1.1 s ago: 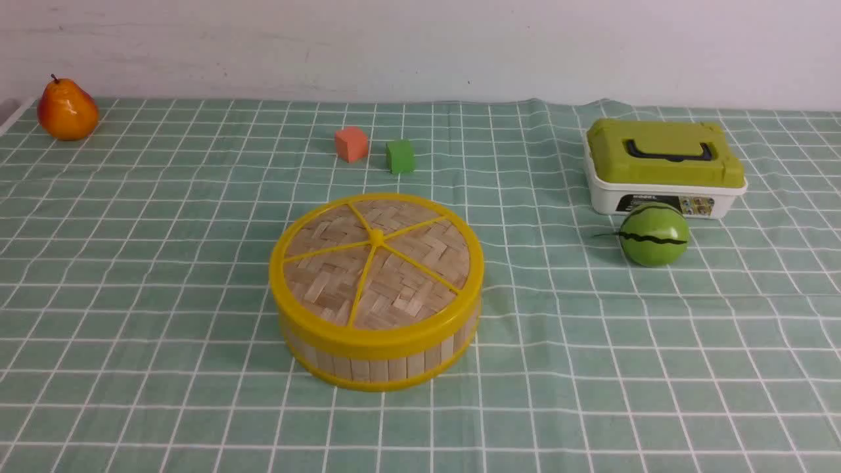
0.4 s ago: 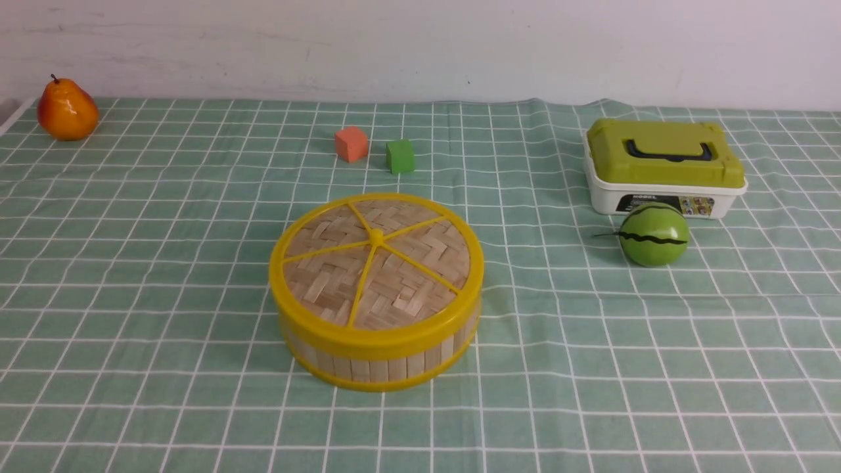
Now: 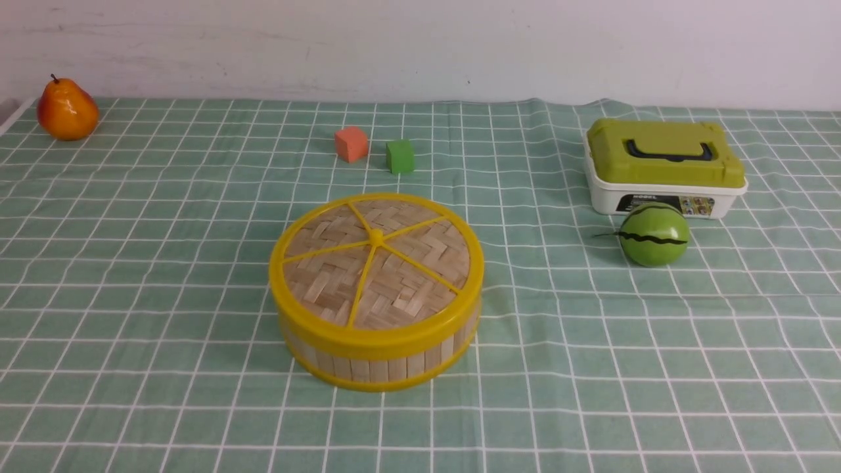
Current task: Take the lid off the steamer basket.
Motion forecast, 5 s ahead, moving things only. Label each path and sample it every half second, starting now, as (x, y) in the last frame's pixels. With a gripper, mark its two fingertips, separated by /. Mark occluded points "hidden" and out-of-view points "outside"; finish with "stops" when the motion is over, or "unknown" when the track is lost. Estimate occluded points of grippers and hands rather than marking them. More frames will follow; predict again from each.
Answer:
yellow-rimmed woven steamer lid: (377, 267) (377, 267) (377, 267) (377, 267) (377, 267) (377, 267) (377, 267) (377, 267) (365, 260) (277, 212) (189, 164)
robot's left gripper: outside outside outside outside (201, 323)/(201, 323) (336, 258)/(336, 258) (361, 232)/(375, 235) (364, 223)/(394, 228) (365, 243)/(391, 248) (368, 242)/(380, 245) (282, 94)/(298, 96)

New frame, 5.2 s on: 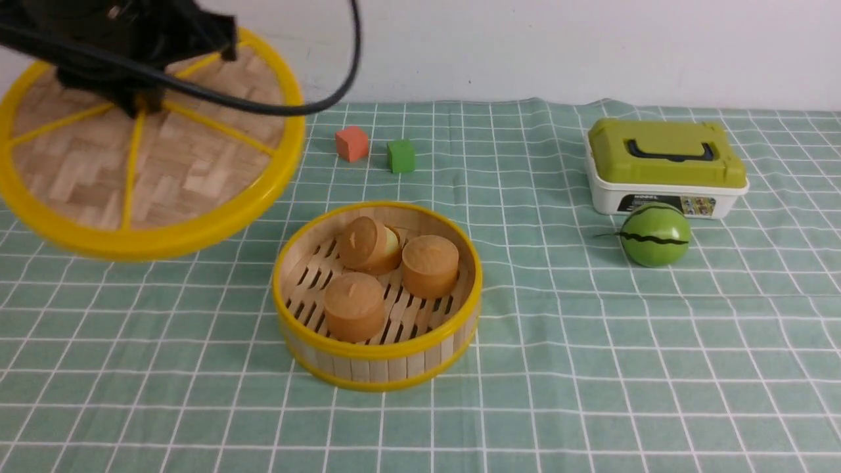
yellow-rimmed woven steamer lid: (149, 142) (120, 284) (151, 346) stops
robot's left gripper: (127, 104)/(145, 105) (112, 291)/(126, 289) (119, 303)/(169, 297) (123, 188)/(123, 188) (67, 415)/(67, 415) (33, 460)/(33, 460) outside outside outside stops

